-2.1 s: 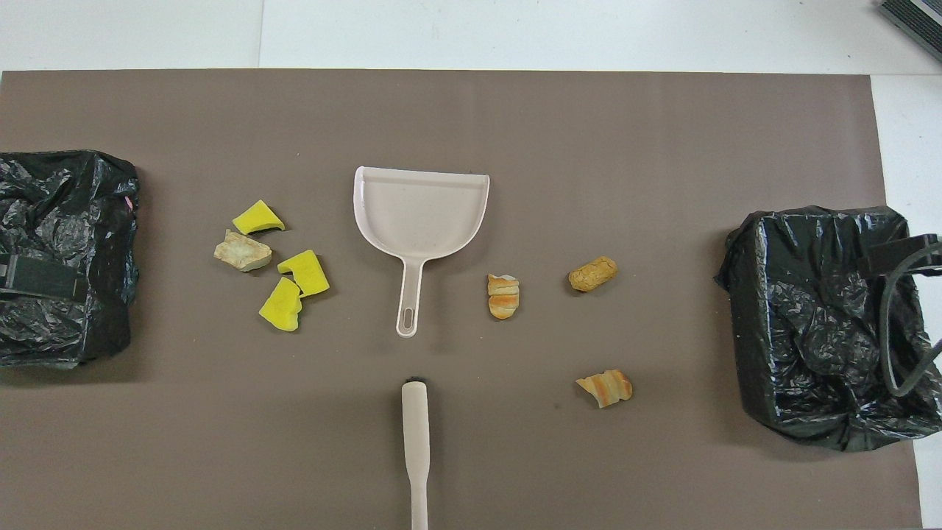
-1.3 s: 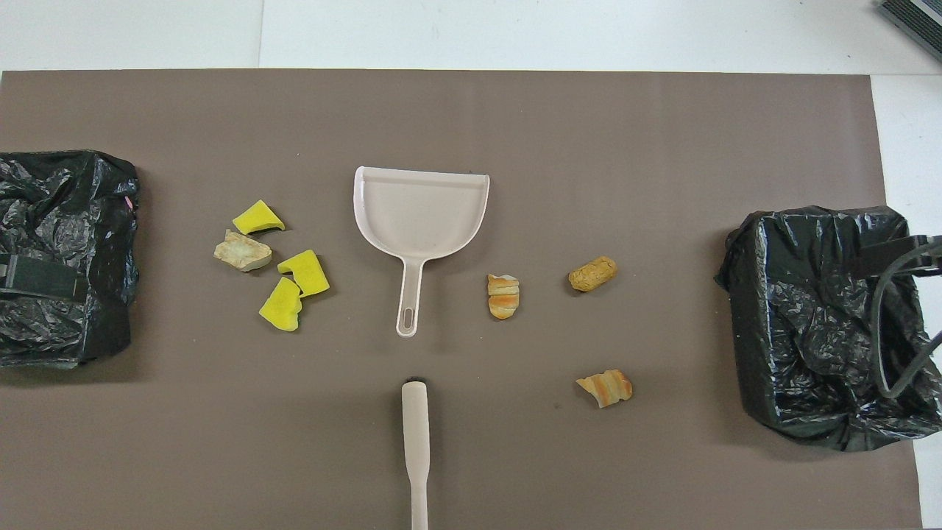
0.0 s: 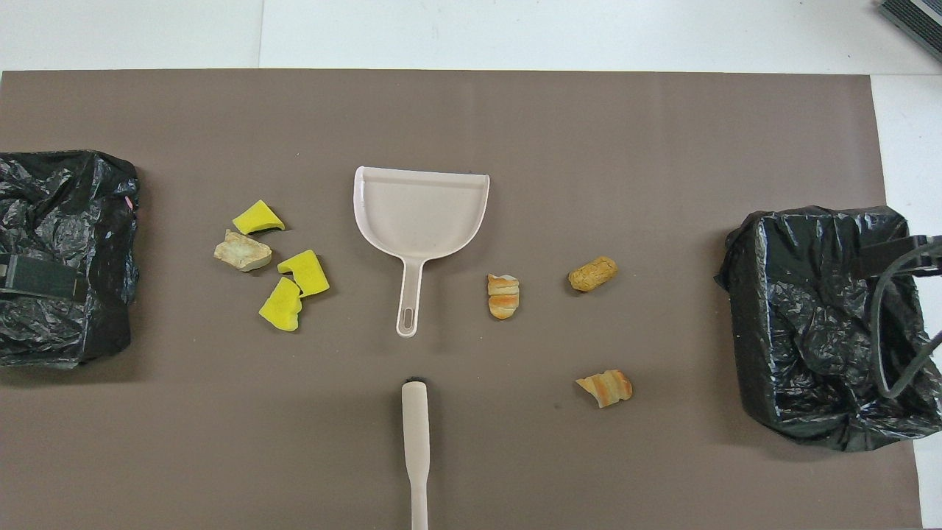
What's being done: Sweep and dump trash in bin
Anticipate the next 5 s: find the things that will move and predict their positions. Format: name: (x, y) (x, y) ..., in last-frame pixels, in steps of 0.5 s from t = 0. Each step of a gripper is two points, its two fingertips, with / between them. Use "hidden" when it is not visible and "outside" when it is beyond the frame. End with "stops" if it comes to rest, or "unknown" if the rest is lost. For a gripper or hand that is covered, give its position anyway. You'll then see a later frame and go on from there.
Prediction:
robot's right gripper: (941, 267)/(859, 269) (941, 267)/(859, 269) (941, 267)/(859, 269) (941, 267)/(859, 269) (941, 267)/(859, 269) (940, 267)/(858, 270) (921, 270)/(840, 275) (821, 261)/(751, 286) (713, 272)/(659, 303) (594, 275)/(544, 305) (513, 282)/(457, 300)

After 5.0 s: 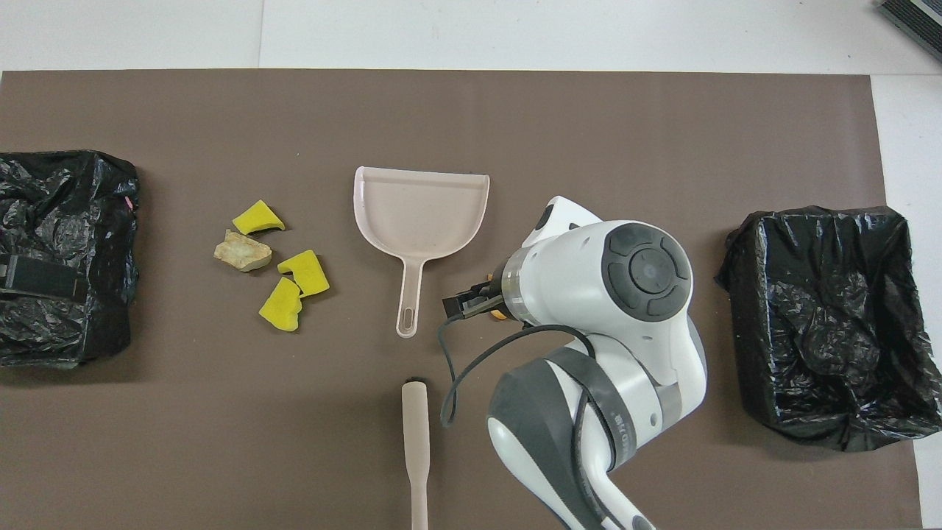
beige dustpan: (419, 230) (419, 230) (419, 230) (419, 230) (419, 230) (419, 230) (412, 231) (420, 223) (460, 200) (493, 189) (501, 196)
robot's right gripper: (516, 281)/(460, 301) (492, 315)/(431, 322) (473, 303)/(412, 303) (431, 275)/(377, 278) (424, 291)/(374, 296) (423, 293)/(385, 297) (423, 301)/(392, 303) (426, 294)/(405, 294) (506, 258)/(485, 265) (566, 239)/(550, 254) (595, 210)/(587, 229)

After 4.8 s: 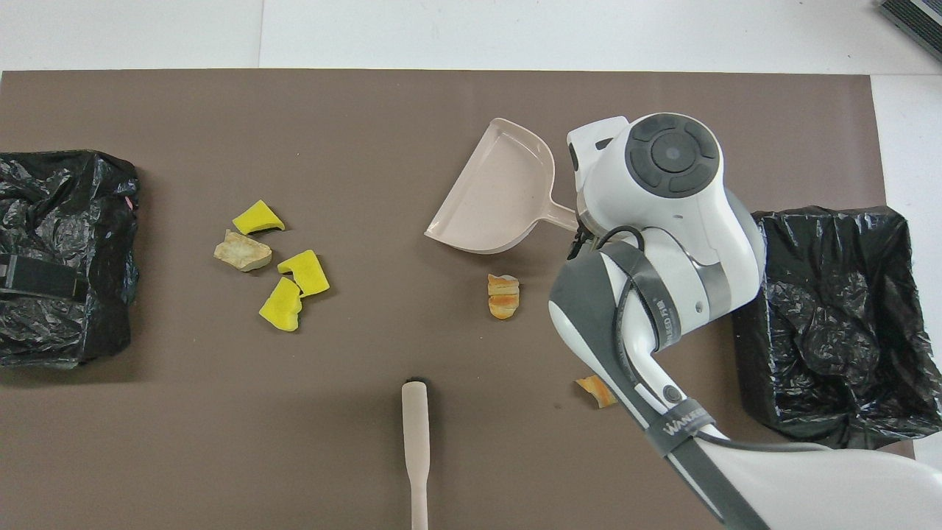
beige dustpan: (508, 193) (489, 201) (494, 211) (545, 222) (534, 244) (506, 267) (510, 274) (506, 284) (505, 292) stops
beige hand brush: (417, 468) (417, 468) (417, 468) (417, 468) (417, 468) (417, 468) (417, 468) (417, 468) (417, 468) (417, 468) (393, 448)
robot's left gripper: (75, 291)/outside (75, 291)/outside (75, 291)/outside (75, 291)/outside (79, 290)/outside (243, 326)/(158, 326) (380, 451)/(307, 445) (418, 491)/(358, 480) (445, 505)/(390, 493) (445, 519)/(402, 510) (403, 512)/(387, 509)
robot's right gripper: (591, 218)/(582, 236) (570, 221)/(564, 239) (578, 221)/(574, 240) (643, 216)/(642, 236) (622, 225)/(625, 245) (584, 226)/(590, 246) (590, 233)/(596, 252) (590, 242)/(595, 261) (590, 251)/(596, 270) stops

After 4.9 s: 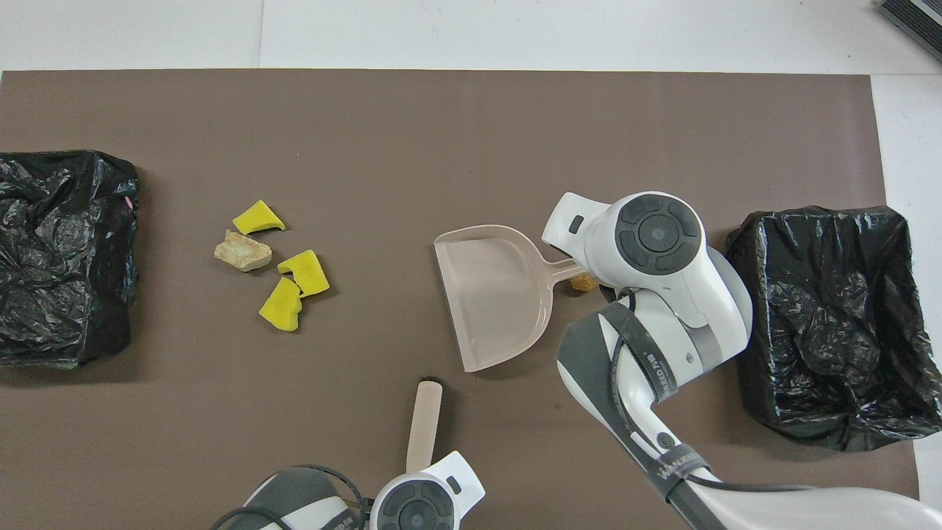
beige dustpan: (506, 293) (481, 290) (457, 292) (450, 295) (444, 297) (433, 294) (425, 292) (430, 295) (443, 302) stops
beige hand brush: (418, 465) (313, 391) (199, 316) (188, 288) (192, 271) (277, 304) (330, 321) (287, 307) (263, 358) (317, 370) (367, 361)
small yellow sponge wedge: (258, 218) (258, 218) (258, 218) (258, 218) (258, 218) (299, 222) (325, 224) stops
yellow sponge piece: (305, 272) (305, 272) (305, 272) (305, 272) (305, 273) (368, 299) (408, 315) (414, 317) (427, 327) (427, 329) (438, 324)
yellow sponge piece: (281, 305) (281, 305) (281, 305) (281, 305) (281, 305) (322, 321) (348, 333) (344, 335) (340, 334) (360, 341) (409, 338)
pale bread chunk: (243, 252) (243, 252) (243, 252) (243, 252) (243, 252) (313, 263) (356, 269) (338, 268) (326, 265) stops
robot's left gripper: (416, 515)/(400, 513) (352, 464)/(334, 465) (207, 361)/(187, 365) (159, 297)/(140, 299) (188, 311)/(171, 311) (275, 341)/(259, 341) (345, 366)/(329, 367) (301, 343)/(284, 349) (263, 401)/(246, 408) (334, 407)/(318, 411) (377, 401)/(361, 402)
robot's right gripper: (592, 249)/(598, 268) (568, 259)/(570, 279) (540, 273)/(541, 293) (532, 275)/(534, 295) (527, 276)/(529, 295) (513, 275)/(514, 294) (510, 272)/(512, 291) (513, 270)/(516, 288) (528, 274)/(532, 293) stops

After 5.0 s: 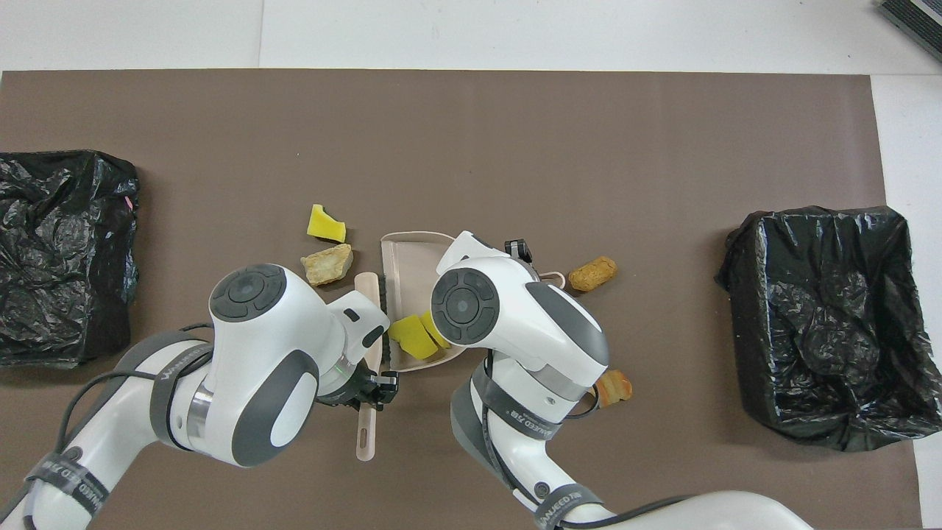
beige dustpan: (447, 297) (452, 296) (459, 287) (462, 283) (462, 282) (462, 276) (462, 262) (488, 248) (514, 239) (553, 239) (645, 241)
beige hand brush: (369, 361) (304, 322) (271, 284) (288, 272) (359, 296) (383, 307) (329, 302) (308, 324) (323, 356) (390, 394) (411, 411)
small yellow sponge wedge: (325, 224) (325, 224) (325, 224) (343, 229) (399, 246) (429, 252) (431, 236) (455, 223) (478, 214) (514, 216) (599, 219)
yellow sponge piece: (439, 324) (444, 321) (450, 311) (453, 306) (455, 305) (463, 295) (470, 275) (498, 257) (525, 244) (564, 241) (656, 241)
yellow sponge piece: (412, 337) (415, 331) (421, 321) (424, 315) (432, 317) (446, 308) (451, 295) (478, 284) (505, 276) (548, 276) (642, 280)
pale bread chunk: (327, 264) (327, 264) (327, 264) (341, 266) (389, 282) (422, 290) (425, 273) (449, 261) (472, 254) (512, 257) (600, 262)
robot's left gripper: (377, 401)/(361, 402) (305, 366)/(288, 366) (228, 302)/(211, 301) (281, 306)/(265, 305) (363, 337)/(347, 336) (393, 349)/(377, 349) (334, 339)/(317, 341) (266, 375)/(247, 378) (327, 404)/(308, 404) (401, 439)/(384, 438) (417, 452)/(400, 452)
robot's right gripper: (530, 273)/(532, 292) (535, 272)/(537, 291) (551, 274)/(550, 293) (551, 273)/(550, 293) (551, 273)/(551, 293) (551, 270)/(549, 289) (552, 257)/(550, 276) (563, 243)/(561, 263) (605, 232)/(602, 254) (642, 220)/(643, 241) (750, 211)/(752, 233)

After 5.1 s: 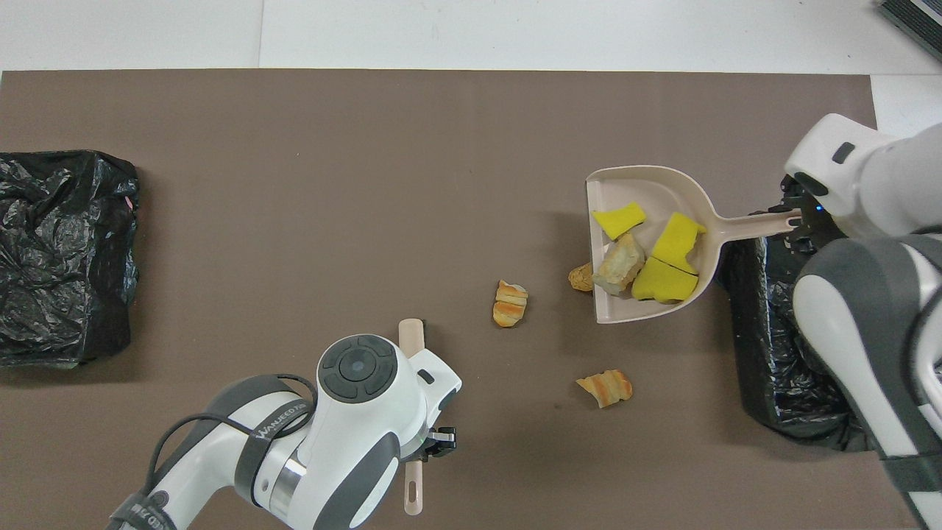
beige dustpan: (667, 241) (788, 273) (883, 307) (917, 314) (930, 325) (924, 312) (856, 268) (755, 229) (621, 214) (496, 219) (447, 204)
small yellow sponge wedge: (618, 219) (733, 251) (828, 283) (830, 283) (818, 290) (826, 288) hidden hidden hidden (829, 287) (829, 287)
yellow sponge piece: (677, 241) (801, 269) (896, 301) (883, 305) (853, 314) (849, 313) (849, 312) (849, 312) hidden (849, 312) (849, 312)
yellow sponge piece: (664, 281) (792, 313) (887, 347) (868, 349) (847, 351) (845, 361) (846, 365) (846, 365) hidden (846, 365) (846, 365)
pale bread chunk: (620, 264) (742, 297) (837, 330) (803, 322) (784, 311) (786, 309) hidden (786, 309) hidden (786, 309) (786, 309)
robot's left gripper: (422, 452)/(405, 453) (426, 455)/(410, 456) (443, 447)/(390, 449) (394, 358)/(337, 372) (269, 295)/(210, 305) (159, 265)/(89, 264) (130, 259)/(52, 257) (97, 252)/(11, 249) (93, 262)/(7, 259) stops
robot's right gripper: (777, 211)/(780, 235) (930, 236)/(936, 259) outside outside outside outside outside (869, 269)/(851, 288) (688, 275)/(666, 284) (523, 284)/(501, 285) (444, 273)/(424, 272)

